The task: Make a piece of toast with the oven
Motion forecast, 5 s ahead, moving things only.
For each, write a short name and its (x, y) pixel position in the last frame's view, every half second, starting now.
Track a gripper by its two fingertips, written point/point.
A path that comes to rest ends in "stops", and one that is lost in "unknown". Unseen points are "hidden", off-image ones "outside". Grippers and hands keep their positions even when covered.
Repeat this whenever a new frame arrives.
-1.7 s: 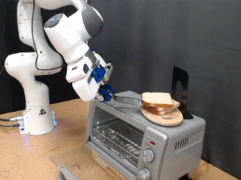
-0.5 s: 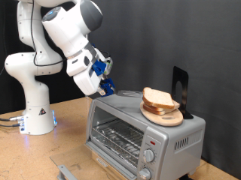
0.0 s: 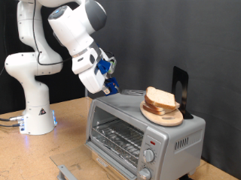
slice of white bread: (160, 98) (163, 99) (165, 100) (166, 101) (167, 102) (167, 102) (165, 98) (157, 88) (147, 86) (128, 89) (112, 90)
spatula with blue grip block: (116, 88) (119, 89) (123, 91) (128, 93) (133, 94) (138, 94) (140, 93) (132, 86) (123, 85) (103, 89) (87, 92)
gripper: (109, 90)/(110, 85) (112, 91)/(114, 85) (115, 94)/(117, 88) (121, 95)/(123, 89) (126, 96)/(128, 91) (133, 97)/(134, 92) (136, 96)/(137, 91) (123, 89)/(124, 83) (118, 88)/(117, 83) (93, 94)/(92, 88) (83, 95)/(81, 90)

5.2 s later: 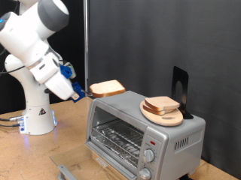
slice of white bread: (107, 89) (90, 101) (83, 112) (79, 129) (86, 137) (98, 136) (108, 136) (114, 135) (117, 134) (117, 132) (117, 131)
spatula with blue grip block: (82, 92) (63, 104) (55, 113) (51, 128) (58, 135) (72, 134) (84, 133) (91, 131) (94, 129) (95, 127) (96, 125)
gripper: (75, 96)/(73, 91) (54, 109)/(53, 104) (50, 115)/(49, 109) (43, 135)/(43, 128) (50, 142)/(50, 136) (65, 140)/(64, 134) (80, 136)/(77, 131) (87, 134)/(84, 129) (90, 133)/(86, 128) (91, 131)/(87, 126) (92, 127)/(89, 123)

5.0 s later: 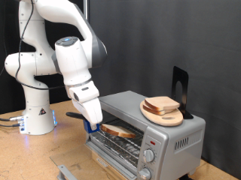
slice of white bread: (117, 131) (118, 134) (116, 137) (114, 137) (117, 136) (121, 133) (123, 133) (122, 134) (122, 135) (125, 134) (125, 134)
spatula with blue grip block: (96, 125) (97, 126) (92, 129) (86, 131) (90, 127) (95, 125) (95, 125) (90, 127) (86, 129) (92, 125) (91, 125)
gripper: (92, 127)/(89, 123) (93, 128)/(89, 124) (89, 132)/(84, 129) (82, 133)/(77, 130) (85, 130)/(81, 126) (92, 127)/(88, 123) (91, 128)/(86, 124) (82, 132)/(79, 128) (82, 132)/(78, 128) (87, 128)/(83, 124) (87, 128)/(83, 124)

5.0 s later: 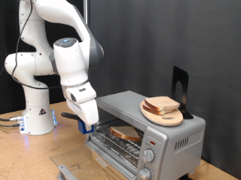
spatula with blue grip block: (91, 125) (72, 132) (68, 124) (64, 116) (69, 104) (80, 89) (91, 74) (108, 66) (124, 67) (128, 77) (128, 84)
gripper: (87, 128)/(83, 124) (68, 134)/(64, 130) (54, 134)/(52, 129) (55, 129)/(53, 124) (60, 102)/(57, 97) (66, 92)/(63, 87) (86, 78)/(83, 73) (104, 69)/(101, 65) (122, 69)/(118, 65) (124, 79)/(122, 76) (124, 91)/(122, 87)

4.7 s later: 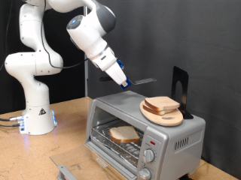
spatula with blue grip block: (128, 81) (129, 85) (129, 89) (130, 92) (131, 93) stops
gripper: (124, 84)/(122, 80) (125, 95)/(122, 91) (126, 99)/(122, 92) (125, 98)/(121, 91) (123, 84)/(117, 76) (118, 78)/(112, 69) (111, 73)/(106, 64) (100, 81)/(95, 69) (82, 82)/(78, 65) (81, 86)/(78, 68) (65, 92)/(67, 72)

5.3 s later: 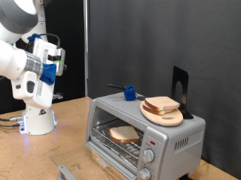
glass oven door with grey handle: (88, 167) (88, 167) (88, 167) (88, 167) (88, 167) (88, 167) (88, 167) (89, 166) (91, 160) (94, 153) (96, 149)
gripper: (62, 93)/(65, 73) (60, 97)/(65, 76) (45, 107)/(50, 86) (45, 112)/(51, 90) (40, 130)/(50, 110) (45, 147)/(55, 128) (49, 161)/(60, 143) (56, 164)/(66, 147) (62, 152)/(69, 135) (65, 136)/(70, 117) (75, 123)/(78, 104)

